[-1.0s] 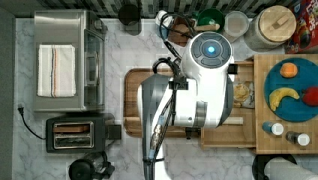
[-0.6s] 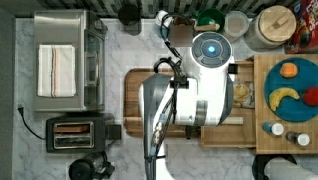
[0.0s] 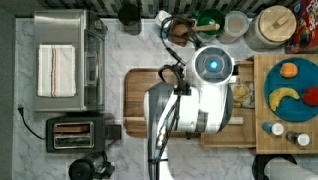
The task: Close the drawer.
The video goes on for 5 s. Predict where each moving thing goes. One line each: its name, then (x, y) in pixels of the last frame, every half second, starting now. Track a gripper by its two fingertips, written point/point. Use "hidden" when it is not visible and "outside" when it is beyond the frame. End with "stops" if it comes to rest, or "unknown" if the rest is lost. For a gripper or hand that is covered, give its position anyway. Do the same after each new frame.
wooden drawer with black handle: (227, 104) (227, 104) (227, 104) (227, 104) (227, 104) (227, 104) (227, 104) (237, 104) (253, 104) (272, 104) (277, 104)
gripper: (198, 83)/(187, 75) (192, 96)/(169, 89) (172, 94)/(158, 92) (163, 87)/(158, 87) (168, 92)/(164, 92) (174, 100)/(170, 101) (184, 102)/(179, 102) (197, 101)/(194, 102) (215, 95)/(211, 96) (235, 93)/(231, 94) (240, 92)/(236, 93)

